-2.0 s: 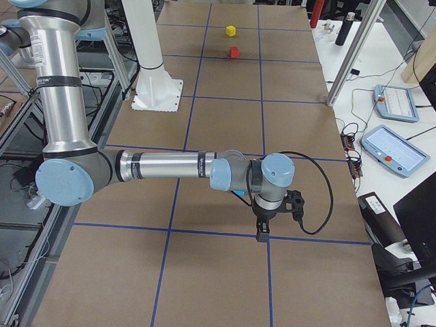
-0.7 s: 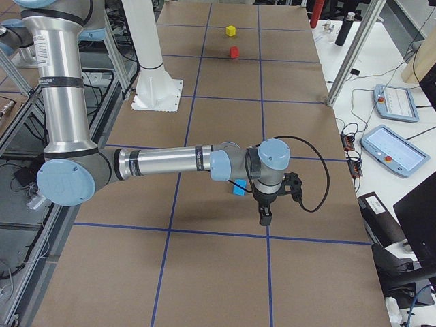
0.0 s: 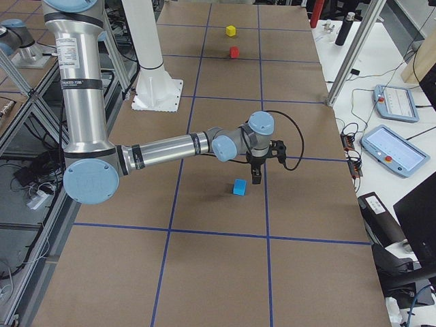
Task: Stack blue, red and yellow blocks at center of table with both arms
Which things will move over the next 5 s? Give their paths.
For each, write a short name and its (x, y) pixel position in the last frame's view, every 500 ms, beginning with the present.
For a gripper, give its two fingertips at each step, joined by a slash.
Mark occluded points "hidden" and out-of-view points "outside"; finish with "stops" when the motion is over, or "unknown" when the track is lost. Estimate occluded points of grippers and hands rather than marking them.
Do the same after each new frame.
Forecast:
blue block: (239, 187) (239, 187) (239, 187) (239, 187) (239, 187) (245, 177) (253, 145) (262, 99) (255, 89) (248, 93) (245, 98)
robot's right gripper: (252, 164)/(254, 182) (244, 164)/(245, 181) (240, 175)/(241, 192) (238, 177)/(240, 193) (237, 181)/(238, 196) (239, 179)/(240, 189) (261, 136)/(262, 145) (264, 93)/(266, 100) (252, 85)/(252, 91) (244, 92)/(244, 98) (243, 93)/(243, 100)

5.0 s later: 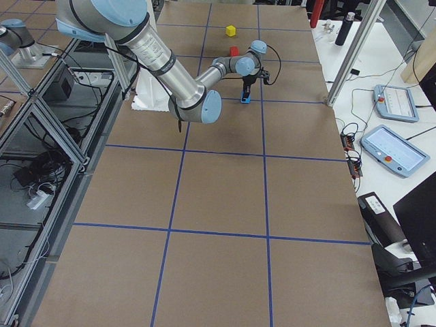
red block: (234, 52) (234, 52) (234, 52) (234, 52) (234, 52) (234, 52) (234, 52) (234, 52) (234, 52) (235, 53) (244, 59)
robot's left gripper: outside outside outside (249, 12)/(250, 18) (237, 37)/(240, 44) (234, 42)/(237, 50) (233, 44)/(236, 52) (233, 46)/(236, 53) (233, 47)/(236, 54) (233, 48)/(235, 52) (239, 39)/(240, 43)
robot's right gripper: (243, 94)/(243, 100) (246, 88)/(245, 98) (261, 80)/(260, 91) (277, 94)/(279, 107) (282, 120)/(287, 134) (282, 125)/(287, 139) stops

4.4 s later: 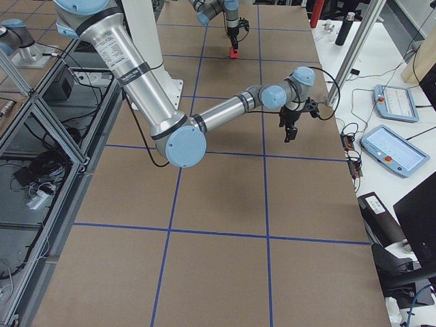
red block: (234, 52) (243, 58) (252, 63) (258, 69) (257, 76) (256, 83) (253, 85) (250, 87) (249, 87) stops
robot's left gripper: (234, 48)/(235, 53) (237, 39)/(238, 44) (249, 49)/(250, 54) (262, 66)/(262, 71) (261, 74)/(262, 80) (257, 80)/(258, 86) (253, 83)/(254, 89) (251, 84)/(252, 90) stops

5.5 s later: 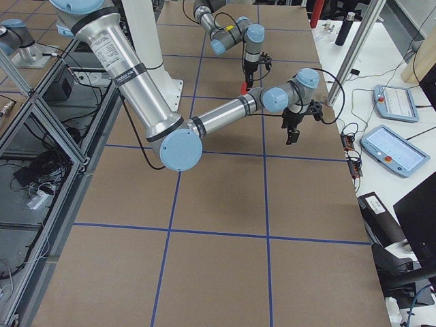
robot's left gripper: (247, 85)/(248, 91) (247, 80)/(249, 90) (247, 58)/(249, 66) (237, 24)/(233, 31) (232, 17)/(226, 23) (229, 20)/(224, 26) (233, 24)/(228, 30) (234, 25)/(229, 31) (234, 26)/(229, 32) stops

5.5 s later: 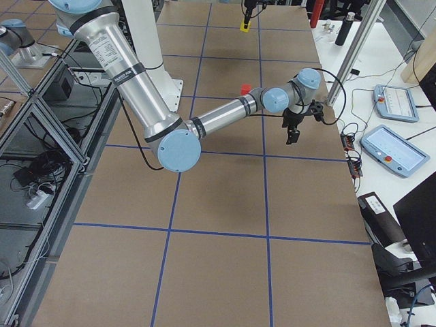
yellow block: (245, 26) (253, 43) (260, 56) (261, 64) (259, 70) (258, 75) (256, 77) (255, 78) (254, 78) (252, 79) (249, 80)
robot's left gripper: (247, 24)/(245, 29) (254, 41)/(254, 46) (264, 54)/(265, 60) (261, 67)/(263, 73) (258, 72)/(259, 78) (258, 74)/(259, 80) (257, 75)/(257, 81) stops

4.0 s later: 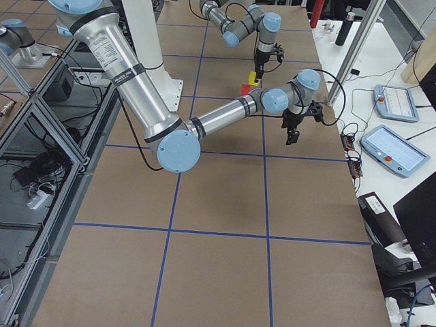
yellow block: (254, 78) (252, 79) (249, 80) (247, 80) stops
robot's left gripper: (256, 76)/(256, 82) (255, 76)/(256, 82) (254, 77)/(254, 83) (248, 78)/(248, 84) stops

